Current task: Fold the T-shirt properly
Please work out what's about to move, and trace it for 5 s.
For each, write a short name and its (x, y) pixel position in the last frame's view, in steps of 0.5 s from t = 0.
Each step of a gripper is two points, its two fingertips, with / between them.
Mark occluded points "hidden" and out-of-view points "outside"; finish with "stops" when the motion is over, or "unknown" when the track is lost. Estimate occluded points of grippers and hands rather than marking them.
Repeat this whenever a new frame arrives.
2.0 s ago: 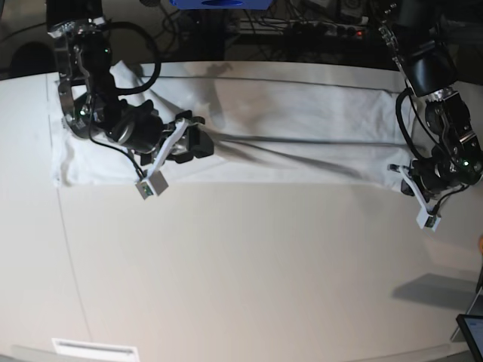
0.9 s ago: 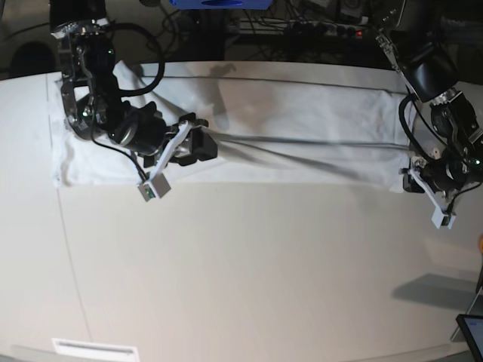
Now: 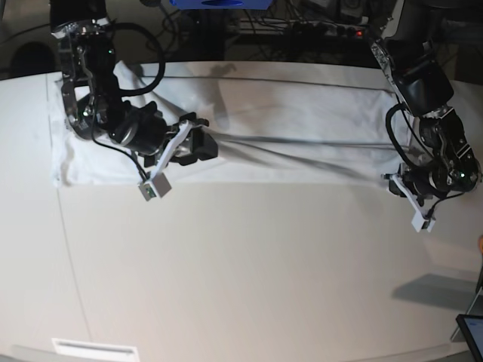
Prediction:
white T-shirt: (227, 130) (227, 130) (227, 130) (227, 129) (227, 129) (227, 129) (228, 128) (228, 128) (229, 127) (232, 113) (229, 132)
robot's left gripper: (393, 184)/(389, 183) (397, 177)/(396, 177) (392, 165)/(391, 164) (398, 142)/(397, 141) (407, 143)/(406, 142) (407, 144)/(406, 143) (400, 168)/(387, 158) (417, 190)/(404, 185) (412, 191)/(399, 187) (410, 183)/(397, 179) (407, 184)/(394, 180)
robot's right gripper: (218, 149)/(201, 154) (218, 150)/(200, 155) (218, 150)/(200, 155) (218, 165)/(200, 170) (248, 163)/(231, 168) (241, 149)/(239, 150) (245, 119)/(243, 119) (242, 144)/(240, 144) (235, 150)/(233, 151) (248, 122)/(247, 123) (240, 152)/(239, 153)

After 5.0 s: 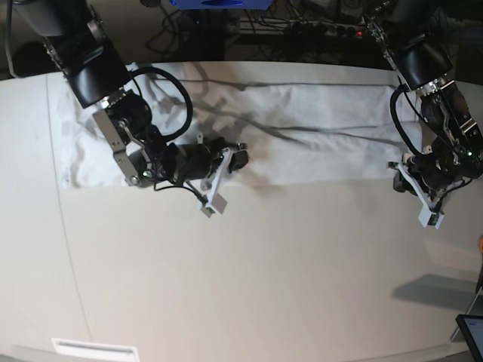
white T-shirt: (229, 132) (213, 154) stops
robot's left gripper: (407, 184)/(394, 180) (404, 189)/(391, 185) (410, 189)/(396, 184) (395, 194)/(375, 190) (405, 185)/(375, 191) (388, 192)/(367, 207) (403, 184)/(379, 198) (385, 199)/(365, 215) (369, 202)/(361, 210) (367, 195)/(367, 195) (392, 205)/(392, 205)
robot's right gripper: (240, 152)/(239, 153) (229, 181)/(228, 181) (242, 182)/(241, 183) (245, 167)/(244, 168) (243, 158)/(242, 159) (243, 156)/(241, 156) (234, 157)/(233, 158) stops

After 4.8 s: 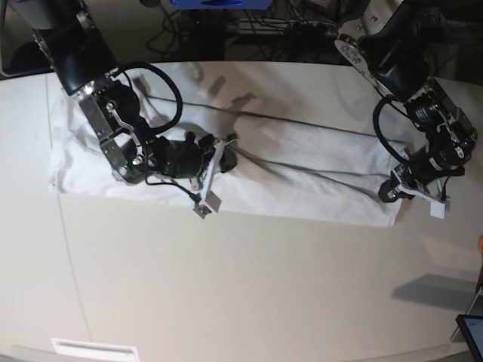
robot's left gripper: (379, 196)/(379, 196) (406, 252)/(397, 249) (407, 240)/(395, 213) (403, 224)/(399, 196) (377, 224)/(374, 195) (381, 200)/(379, 190) (383, 203)/(382, 194) (376, 199)/(376, 198) (378, 203)/(378, 202) (384, 174)/(384, 173) (388, 154)/(388, 152)
robot's right gripper: (235, 157)/(234, 158) (236, 157)/(234, 158) (236, 157)/(235, 158) (234, 158)/(233, 159) (224, 163)/(223, 163) (225, 162)/(224, 163) (229, 162)/(227, 163) (229, 162)/(227, 163) (229, 162)/(227, 163) (236, 192)/(235, 192) (241, 186)/(240, 187)

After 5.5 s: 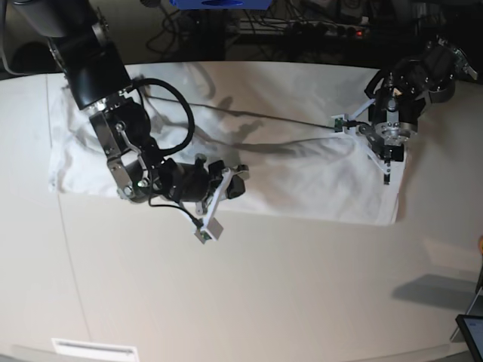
robot's left gripper: (384, 146)/(385, 132) (395, 161)/(392, 146) (418, 152)/(413, 138) (405, 178)/(394, 167) (400, 174)/(389, 166) (400, 172)/(389, 164) (424, 183)/(411, 178) (439, 159)/(426, 156) (453, 162)/(428, 158) (436, 173)/(406, 175) (418, 169)/(388, 170)
robot's right gripper: (244, 184)/(242, 185) (244, 183)/(243, 184) (244, 183)/(243, 183) (234, 183)/(233, 183) (220, 175)/(219, 175) (222, 147)/(221, 147) (227, 149)/(226, 149) (194, 168)/(193, 169) (174, 158)/(173, 158) (177, 160)/(176, 160) (177, 161)/(176, 161)

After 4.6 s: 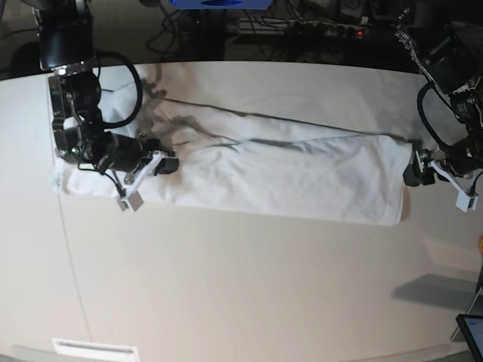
white T-shirt: (217, 154) (217, 154) (217, 154) (209, 154) (198, 155) (186, 156) (175, 155) stops
robot's left gripper: (435, 174)/(405, 176) (410, 179)/(380, 178) (396, 179)/(367, 173) (380, 173)/(377, 173) (357, 193)/(354, 191) (288, 192)/(284, 190) (235, 186)/(232, 183) (242, 167)/(239, 164) (241, 165)/(238, 162) (227, 174)/(221, 168) (214, 173)/(204, 161)

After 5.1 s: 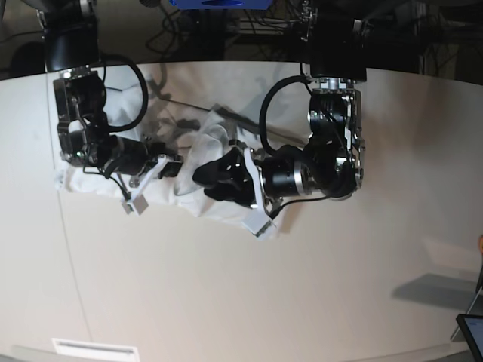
white T-shirt: (175, 154) (175, 154) (176, 154) (181, 154) (191, 154) (194, 154) (190, 154) (189, 155) (189, 155) (192, 155) (203, 156)
robot's left gripper: (208, 182)/(199, 169) (284, 199)/(274, 191) (255, 178)/(254, 177) (269, 174)/(268, 173) (337, 204)/(336, 203) (411, 179)/(409, 178) (425, 171)/(424, 171) (384, 182)/(383, 182) (326, 204)/(314, 194) (315, 187)/(304, 178) (331, 184)/(319, 176)
robot's right gripper: (183, 164)/(181, 164) (183, 164)/(181, 164) (183, 165)/(182, 165) (185, 183)/(183, 183) (207, 191)/(206, 192) (243, 180)/(241, 181) (223, 174)/(222, 175) (243, 179)/(242, 180) (154, 192)/(153, 192) (116, 198)/(115, 198) (114, 177)/(113, 177)

